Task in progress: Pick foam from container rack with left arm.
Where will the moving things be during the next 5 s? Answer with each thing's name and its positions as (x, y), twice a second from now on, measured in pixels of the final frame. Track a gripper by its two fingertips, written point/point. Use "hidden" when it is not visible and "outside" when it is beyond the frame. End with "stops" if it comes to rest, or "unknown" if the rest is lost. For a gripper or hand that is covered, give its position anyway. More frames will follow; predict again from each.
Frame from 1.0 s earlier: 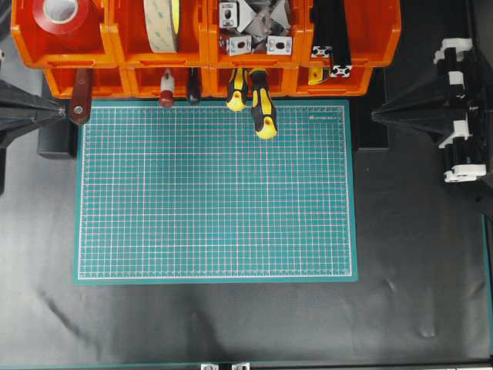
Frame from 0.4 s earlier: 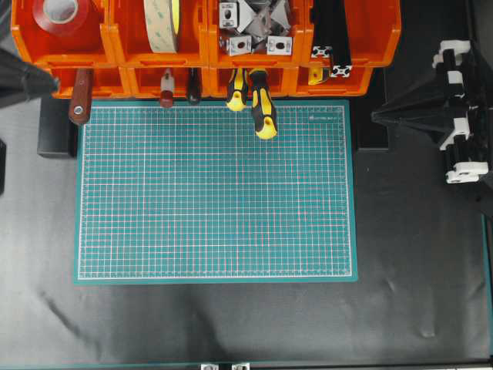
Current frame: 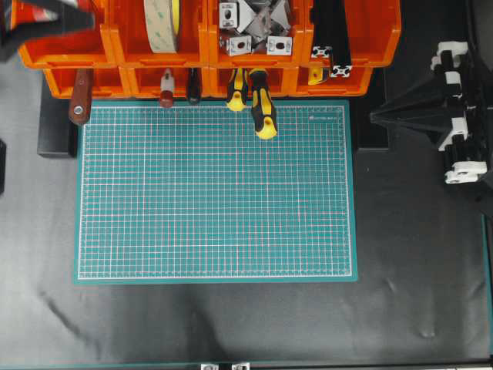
foam tape roll with yellow core: (162, 17) (162, 17) (162, 17) (163, 17) (165, 18) (167, 18) (179, 43) (186, 170) (193, 186) (187, 170) (185, 169)
robot's left gripper: (92, 16)/(93, 17) (103, 1)/outside (131, 2)/outside (161, 8)/outside (162, 12)/(198, 5) (178, 5)/(192, 1) (191, 30)/(198, 34) (180, 207)/(177, 233) (183, 221)/(179, 243) (185, 202)/(183, 223) (183, 195)/(181, 216)
robot's right gripper: (381, 104)/(380, 94) (381, 105)/(380, 96) (384, 109)/(382, 99) (384, 112)/(383, 102) (384, 113)/(383, 103) (384, 114)/(383, 104) (385, 120)/(384, 110) stops

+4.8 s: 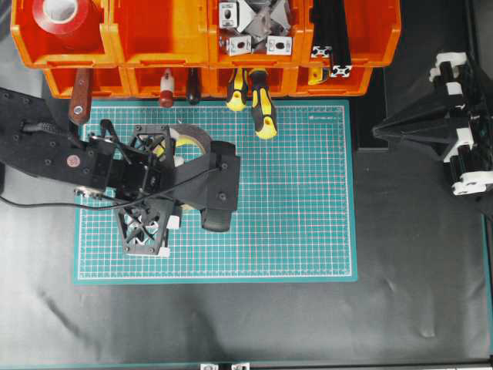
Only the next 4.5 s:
foam tape roll with yellow core: (183, 166) (189, 177) (196, 189) (201, 198) stops
robot's left gripper: (183, 195)/(181, 216) (178, 178)/(172, 231) (171, 172)/(165, 229) (132, 183)/(115, 246) (42, 149)/(17, 210) (37, 119)/(15, 180) (33, 118)/(10, 179) (33, 118)/(10, 179) (39, 122)/(18, 182) (40, 125)/(19, 183)
robot's right gripper: (385, 118)/(383, 109) (385, 118)/(383, 109) (386, 118)/(384, 108) (390, 116)/(388, 106) (393, 115)/(390, 105) (396, 112)/(394, 102) (396, 111)/(394, 101) (396, 112)/(394, 102) (392, 112)/(390, 102) (396, 111)/(394, 101)

